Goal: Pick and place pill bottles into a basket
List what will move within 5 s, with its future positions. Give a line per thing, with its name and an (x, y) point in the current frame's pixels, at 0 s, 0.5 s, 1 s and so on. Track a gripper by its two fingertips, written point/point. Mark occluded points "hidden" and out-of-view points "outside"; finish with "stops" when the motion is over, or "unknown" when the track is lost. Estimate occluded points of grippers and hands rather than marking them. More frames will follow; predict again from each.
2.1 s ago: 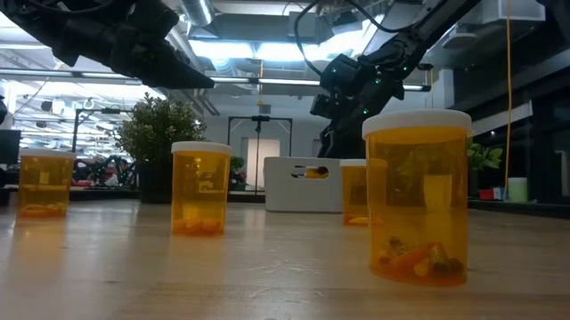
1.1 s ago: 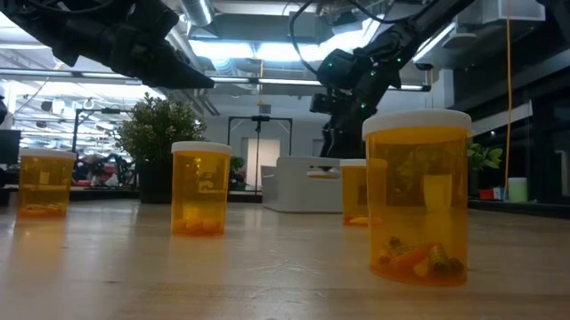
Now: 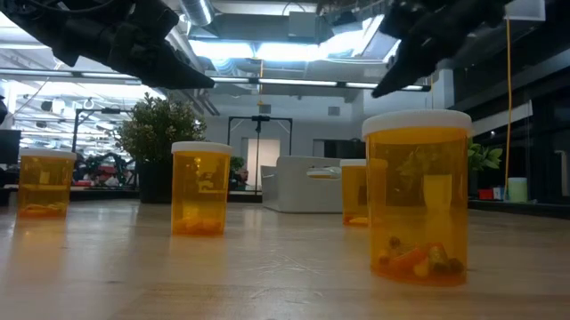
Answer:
robot's right gripper: (374, 95)/(373, 96) (406, 105)/(406, 105) (439, 70)/(439, 70) (429, 104)/(426, 106) (424, 112)/(414, 123) (416, 117)/(404, 133) (407, 165)/(398, 171) (376, 185)/(375, 187) (361, 180)/(359, 185) (355, 175)/(352, 183) (355, 176)/(352, 183)

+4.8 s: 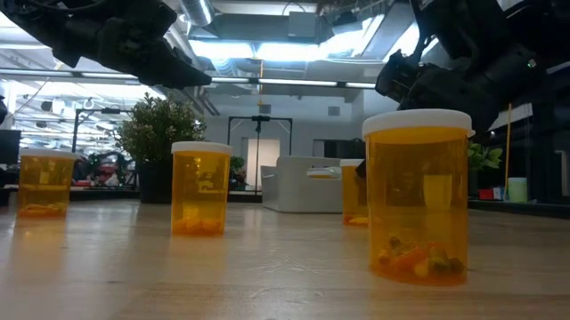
orange pill bottle: (363, 192) (363, 192) (363, 192) (359, 184) (351, 118) (346, 106) (341, 95) (337, 83) (335, 100) (327, 130) (330, 146)
robot's right gripper: (355, 176)/(352, 183) (355, 176)/(352, 182) (355, 177)/(352, 181) (350, 169)/(347, 174) (347, 97)/(344, 112) (347, 80)/(346, 92) (336, 53)/(332, 66) (336, 68)/(333, 78) (334, 84)/(330, 93) (323, 119)/(319, 125) (327, 133)/(323, 137)

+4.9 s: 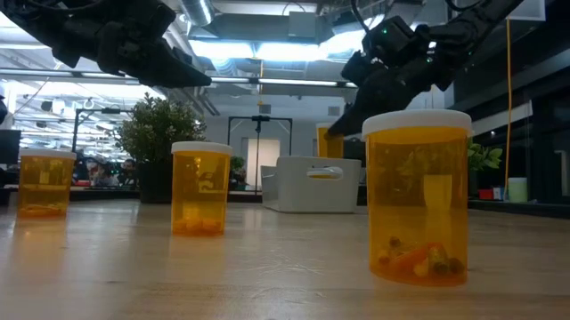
orange pill bottle: (322, 190) (322, 190) (322, 190) (322, 190) (322, 190) (326, 190) (333, 190) stops
orange pill bottle: (330, 144) (331, 154) (332, 164) (332, 172) (332, 176) (336, 181) (341, 188) stops
robot's left gripper: (210, 82)/(210, 82) (209, 99)/(209, 99) (209, 99)/(209, 99) (209, 99)/(209, 99) (209, 99)/(209, 99) (209, 99)/(209, 99) (209, 99)/(209, 99) (207, 89)/(207, 89) (201, 86)/(201, 86) (188, 83)/(188, 82) (189, 88)/(185, 86)
robot's right gripper: (328, 133)/(324, 137) (323, 145)/(320, 148) (328, 154)/(325, 157) (329, 165)/(325, 168) (328, 166)/(324, 168) (331, 171)/(327, 171) (322, 154)/(319, 156) (328, 109)/(327, 111) (348, 95)/(348, 95) (384, 92)/(383, 93) (385, 89)/(384, 90)

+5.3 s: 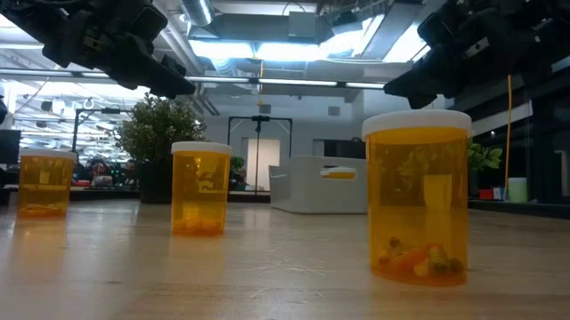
orange pill bottle: (45, 183) (45, 183) (45, 183) (45, 183) (45, 183) (45, 183) (45, 183) (45, 183) (47, 183) (48, 184) (72, 162)
robot's left gripper: (193, 90)/(181, 84) (204, 81)/(183, 75) (199, 86)/(180, 76) (131, 98)/(105, 80) (45, 111)/(16, 85) (19, 128)/outside (19, 168)/outside (37, 178)/(15, 177) (55, 178)/(36, 178) (62, 173)/(46, 172) (60, 174)/(47, 173)

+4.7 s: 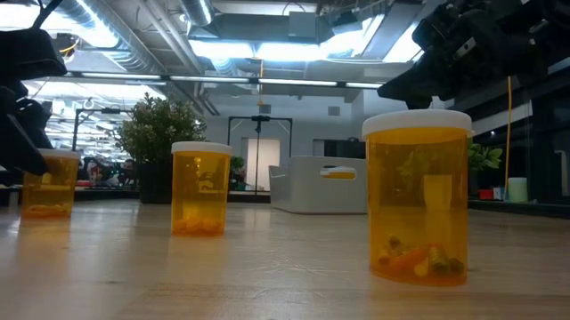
orange pill bottle: (49, 184) (88, 148) (127, 112) (195, 83) (241, 81) (274, 94) (300, 118) (299, 155) (298, 171) stops
robot's left gripper: (61, 174)/(45, 173) (60, 172)/(47, 170) (120, 112)/(111, 104) (206, 78)/(202, 70) (242, 76)/(241, 69) (278, 93)/(281, 90) (298, 116)/(300, 114) (296, 157)/(299, 157) (296, 162)/(299, 163) stops

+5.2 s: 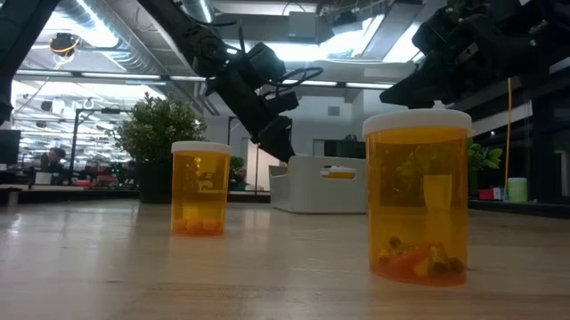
robot's left gripper: (293, 164)/(297, 166) (293, 171)/(298, 174) (291, 170)/(297, 173) (292, 171)/(298, 174) (290, 172)/(296, 175) (292, 171)/(297, 175) (292, 171)/(297, 176) (292, 171)/(297, 176) (288, 161)/(295, 167) (288, 141)/(293, 147) (246, 94)/(243, 89)

